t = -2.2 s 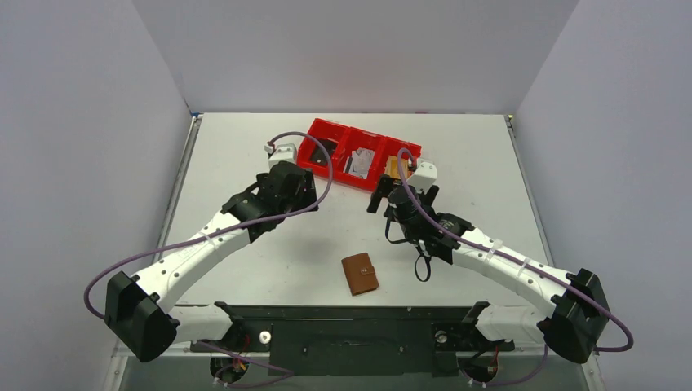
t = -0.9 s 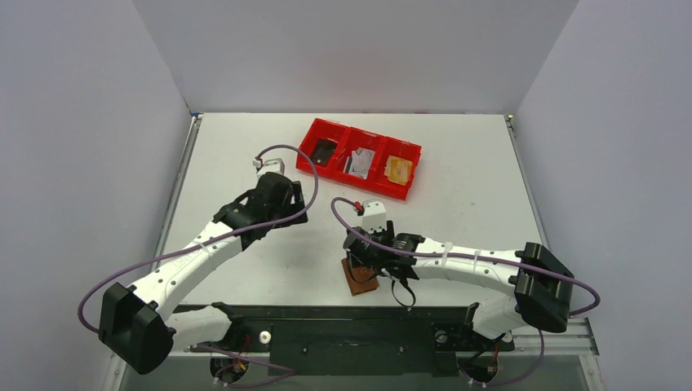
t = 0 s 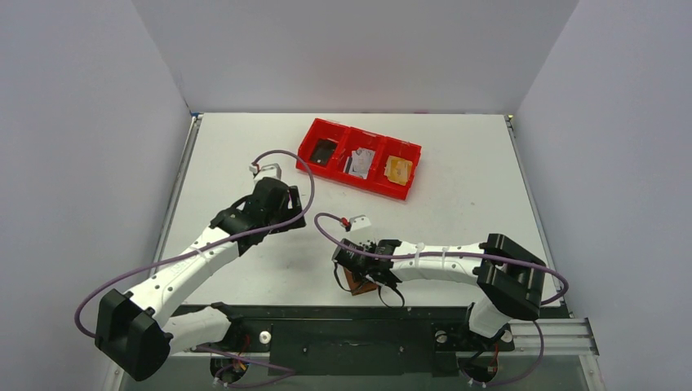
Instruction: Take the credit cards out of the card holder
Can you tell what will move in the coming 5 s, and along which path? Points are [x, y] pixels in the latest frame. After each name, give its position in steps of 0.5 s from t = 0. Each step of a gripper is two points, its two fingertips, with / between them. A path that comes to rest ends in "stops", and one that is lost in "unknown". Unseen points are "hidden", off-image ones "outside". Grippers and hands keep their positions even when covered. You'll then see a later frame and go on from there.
brown leather card holder: [361, 274] [361, 274] [360, 270] [360, 262] [361, 251] [362, 243] [362, 249] [373, 249] stops
robot's left gripper: [275, 221]/[302, 216] [285, 235]/[311, 231] [305, 249]/[324, 246] [308, 247]/[326, 244] [310, 247]/[327, 244] [312, 245]/[328, 243] [312, 246]/[328, 244] [327, 241]/[341, 240] [336, 241]/[344, 240] [339, 241]/[345, 240] [334, 247]/[339, 246]
robot's right gripper: [359, 271]/[367, 268] [362, 269]/[367, 267] [368, 258]/[370, 258] [370, 240]/[372, 240] [375, 232]/[377, 233] [360, 217]/[363, 218] [391, 238]/[394, 239] [412, 249]/[414, 250] [403, 237]/[417, 242] [383, 215]/[400, 218] [369, 234]/[375, 234]

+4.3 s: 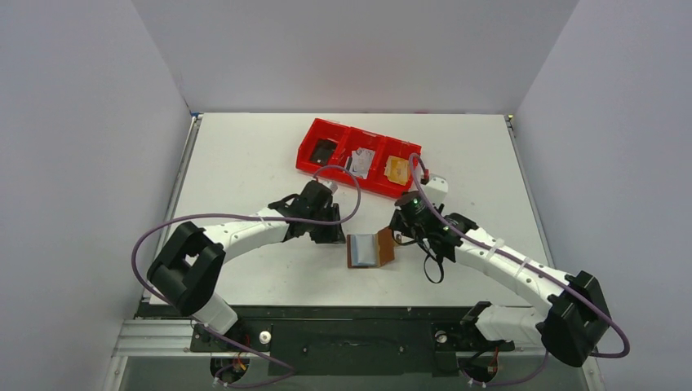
brown leather card holder: [371, 248] [372, 249] [373, 249] [367, 250] [355, 251] stops
robot's left gripper: [339, 241]/[345, 240] [335, 245]/[341, 245] [334, 247]/[340, 246] [338, 251]/[344, 250] [338, 251]/[344, 250] [341, 248]/[346, 247] [342, 247]/[347, 247] [341, 247]/[345, 246] [340, 244]/[345, 243] [324, 247]/[329, 246] [329, 251]/[333, 250]
robot's right gripper: [395, 220]/[414, 225] [369, 228]/[376, 228] [384, 244]/[389, 245] [367, 241]/[378, 243] [354, 239]/[365, 241] [353, 247]/[371, 249] [348, 256]/[373, 254] [348, 256]/[374, 252] [345, 254]/[372, 251] stops

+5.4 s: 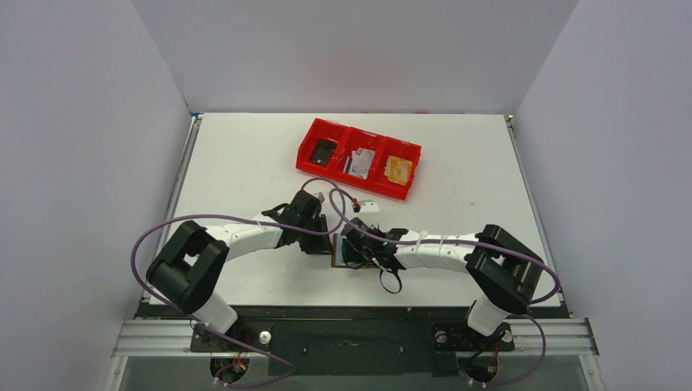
brown leather card holder: [358, 251] [354, 251] [347, 247] [344, 249] stops
robot's left gripper: [329, 252]/[333, 251] [327, 250]/[332, 249] [328, 236]/[332, 235] [320, 236]/[327, 235] [328, 240]/[331, 239] [336, 241]/[338, 241] [346, 238]/[348, 237] [363, 239]/[365, 239] [357, 249]/[358, 248] [348, 230]/[350, 230] [327, 242]/[329, 242]
robot's right gripper: [348, 252]/[361, 251] [352, 252]/[354, 251] [343, 251]/[345, 251] [341, 251]/[343, 251] [341, 251]/[343, 251] [340, 252]/[351, 251] [352, 241]/[366, 239] [364, 237]/[379, 236] [361, 241]/[375, 240] [351, 234]/[364, 234] [335, 243]/[344, 243]

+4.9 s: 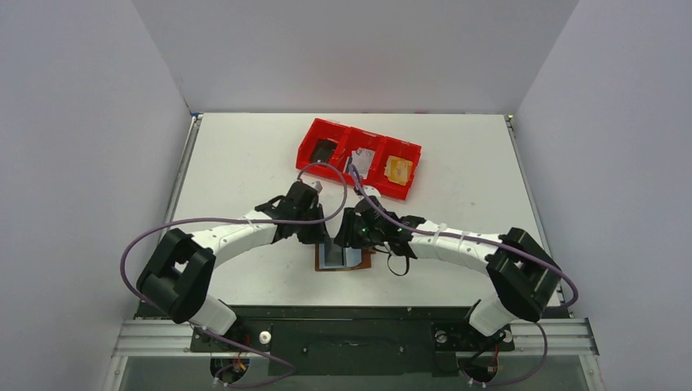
black credit card: [334, 253] [334, 253] [334, 253] [334, 253] [336, 253] [340, 252] [342, 251] [342, 251] [342, 250] stops
robot's right gripper: [336, 240]/[345, 241] [337, 245]/[345, 246] [340, 248]/[347, 249] [341, 247]/[348, 248] [343, 247]/[347, 248] [345, 247]/[349, 248] [349, 243]/[352, 245] [349, 243]/[352, 246] [349, 245]/[351, 246] [350, 244]/[352, 245] [355, 242]/[356, 243]

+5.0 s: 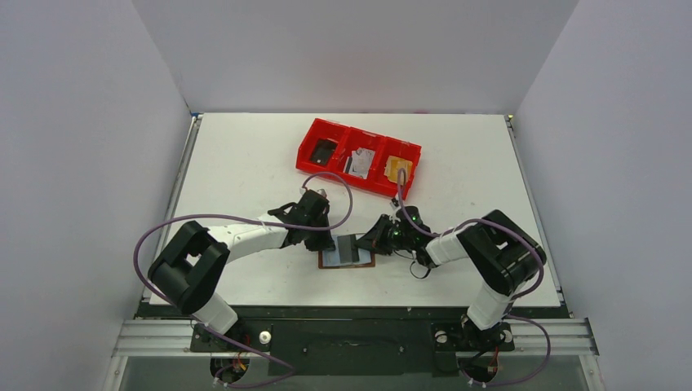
black credit card: [348, 248] [354, 247] [360, 247] [359, 243] [353, 228] [345, 216] [340, 209] [334, 190] [328, 168] [324, 156] [323, 154]
robot's left gripper: [332, 248]/[334, 247] [332, 247]/[334, 247] [332, 247]/[334, 247] [331, 240]/[333, 239] [326, 220]/[337, 217] [325, 215]/[333, 209] [334, 211]/[339, 205] [340, 206]/[340, 205] [331, 187]/[332, 186] [315, 150]/[317, 149] [316, 145]/[318, 144]
robot's right gripper: [356, 242]/[357, 243] [361, 241]/[362, 242] [367, 242]/[368, 242] [366, 235]/[367, 236] [360, 220]/[362, 221] [354, 209]/[355, 210] [349, 200]/[349, 202] [349, 201]/[350, 204] [360, 193]/[380, 204] [370, 203]/[393, 212] [373, 201]/[396, 210]

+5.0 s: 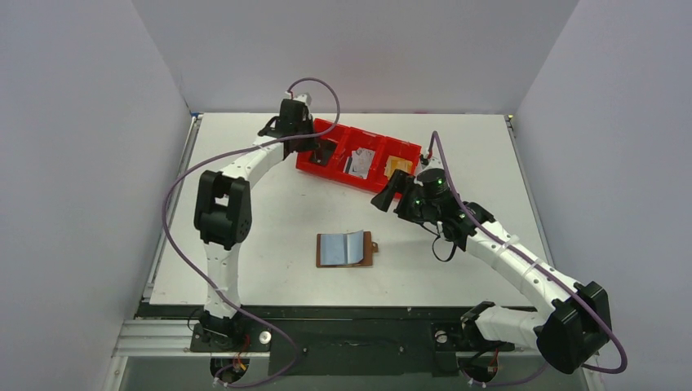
robot's left gripper: [317, 146]/[318, 145] [319, 148]/[325, 148] [315, 142]/[325, 140] [294, 156]/[306, 153] [278, 207]/[290, 204] [280, 221]/[291, 218] [282, 222]/[293, 219] [297, 234]/[305, 231] [314, 238]/[316, 237] [319, 244]/[320, 244] [323, 247]/[324, 246]
robot's right gripper: [373, 201]/[396, 210] [374, 202]/[398, 211] [373, 204]/[398, 212] [343, 222]/[370, 223] [328, 249]/[352, 246] [327, 254]/[347, 250] [331, 253]/[342, 251] [337, 249]/[339, 249] stops

